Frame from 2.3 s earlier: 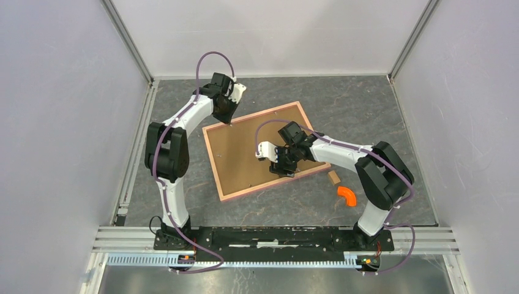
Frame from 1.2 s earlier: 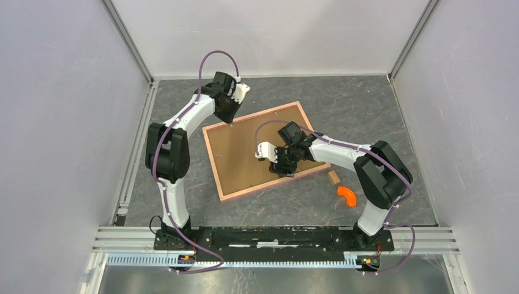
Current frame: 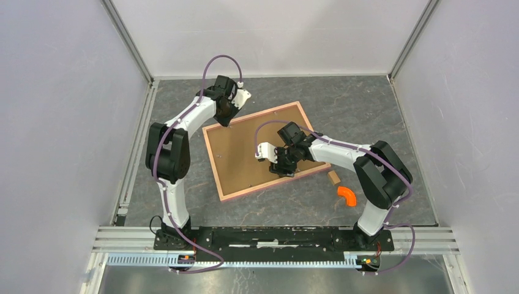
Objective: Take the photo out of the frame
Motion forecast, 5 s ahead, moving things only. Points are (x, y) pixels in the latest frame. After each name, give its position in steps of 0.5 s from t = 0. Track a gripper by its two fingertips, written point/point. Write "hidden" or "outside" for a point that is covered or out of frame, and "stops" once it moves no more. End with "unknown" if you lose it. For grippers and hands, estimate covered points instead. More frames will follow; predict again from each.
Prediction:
wooden picture frame: (263, 149) (264, 149) (267, 151) (269, 152) (264, 152) (256, 151) (252, 153) (252, 153) (252, 153) (256, 155) (259, 158)
thin screwdriver: (226, 123) (227, 124) (229, 125) (228, 126) (223, 130) stops
robot's left gripper: (224, 123)/(226, 125) (225, 126)/(227, 127) (230, 129)/(232, 131) (227, 125)/(229, 126) (223, 130)/(225, 131) (223, 136)/(225, 137) stops
robot's right gripper: (279, 176)/(279, 164) (280, 175)/(279, 164) (288, 155)/(292, 144) (314, 135)/(323, 126) (310, 127)/(311, 126) (278, 113)/(280, 105) (291, 117)/(308, 102) (296, 150)/(313, 147) (289, 152)/(306, 152) (295, 149)/(298, 149) (296, 143)/(303, 142)

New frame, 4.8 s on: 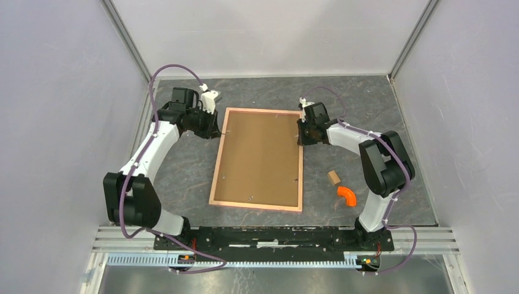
thin screwdriver: (219, 134) (221, 130) (223, 124) (225, 126) (225, 127) (226, 130) stops
robot's left gripper: (218, 134)/(220, 135) (220, 129)/(222, 130) (223, 123)/(225, 125) (223, 125)/(225, 127) (222, 127)/(225, 129) (223, 127)/(225, 130) (225, 130)/(227, 133) stops

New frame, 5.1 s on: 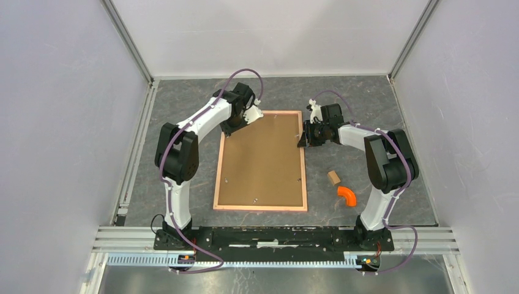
wooden picture frame: (261, 160) (261, 160) (259, 155) (257, 150) (256, 154) (254, 158) (253, 161) (258, 153) (263, 143) stops
thin screwdriver: (227, 133) (232, 133) (226, 128) (219, 124) (213, 126) (207, 128) (203, 130) (204, 131) (203, 129) (204, 128) (207, 130)
robot's left gripper: (226, 133)/(227, 135) (232, 132)/(233, 135) (234, 130)/(236, 132) (219, 123)/(221, 125) (212, 127)/(214, 128) (203, 129)/(206, 130) stops
robot's right gripper: (299, 145)/(302, 145) (298, 145)/(302, 145) (299, 145)/(303, 144) (286, 126)/(289, 123) (266, 122)/(269, 110) (252, 179)/(255, 161) (243, 212)/(242, 192) (252, 211)/(250, 193) (279, 191)/(278, 173) (249, 182)/(249, 166) (255, 178)/(255, 177)

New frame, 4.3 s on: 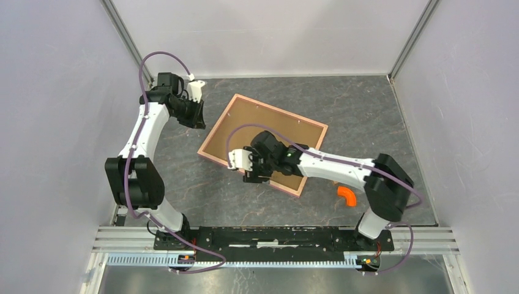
wooden picture frame: (264, 142) (262, 145) (260, 148) stops
thin screwdriver: (203, 127) (206, 129) (209, 132) stops
robot's left gripper: (202, 126)/(204, 127) (202, 126)/(204, 127) (203, 129)/(205, 131) (210, 131)/(212, 134) (209, 133)/(211, 135) (210, 131)/(212, 134) (208, 131)/(210, 133) (208, 131)/(210, 133) (208, 131)/(210, 133) (208, 129)/(210, 131) (207, 133)/(209, 135)
robot's right gripper: (254, 179)/(254, 161) (251, 181)/(251, 172) (261, 184)/(261, 184) stops

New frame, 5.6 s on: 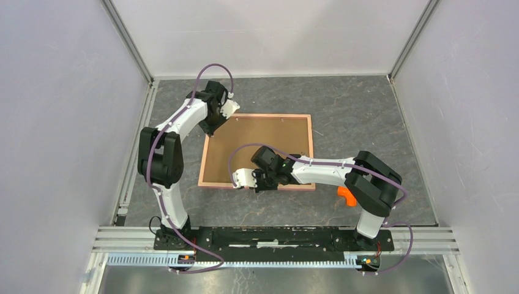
wooden picture frame: (258, 151) (258, 151) (258, 151) (258, 151) (258, 151) (258, 151) (258, 151) (258, 150) (262, 141) (269, 125) (269, 125)
thin screwdriver: (210, 133) (211, 132) (213, 130) (216, 130) (215, 131) (214, 132) (213, 134) (213, 136) (211, 135) (203, 129) (193, 122)
robot's left gripper: (207, 133)/(209, 135) (208, 131)/(210, 133) (212, 130)/(214, 132) (216, 129)/(218, 131) (213, 129)/(215, 131) (211, 130)/(213, 132) (212, 133)/(214, 135) (213, 137)/(215, 139) (211, 135)/(213, 137) (202, 128)/(205, 129) (190, 120)/(193, 120)
robot's right gripper: (262, 187)/(262, 187) (262, 187)/(262, 187) (262, 187)/(262, 187) (262, 187)/(262, 187) (262, 187)/(262, 187) (262, 187)/(262, 187) (262, 187)/(262, 187) (262, 187)/(262, 187) (282, 173)/(280, 168) (292, 141)/(294, 127) (238, 145)/(244, 130)

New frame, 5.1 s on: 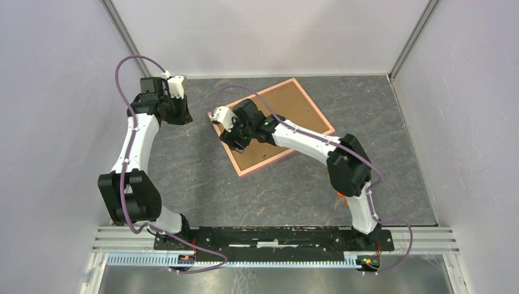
wooden picture frame: (269, 125) (269, 125) (270, 125) (271, 126) (272, 126) (265, 130) (257, 135) (254, 140) stops
thin screwdriver: (190, 120) (187, 119) (187, 124) (188, 129) (189, 134) (189, 132) (190, 132) (201, 143) (210, 151) stops
robot's left gripper: (188, 119)/(191, 119) (184, 119)/(187, 119) (183, 126)/(186, 126) (188, 136)/(190, 136) (187, 133)/(190, 134) (186, 130)/(189, 131) (187, 131)/(189, 132) (204, 146)/(207, 148) (207, 149)/(209, 151) stops
robot's right gripper: (231, 147)/(237, 134) (225, 156)/(231, 146) (232, 159)/(233, 157) (253, 186)/(253, 183) (242, 165)/(245, 154) (237, 164)/(241, 155) (243, 177)/(244, 173) (255, 189)/(255, 185) stops

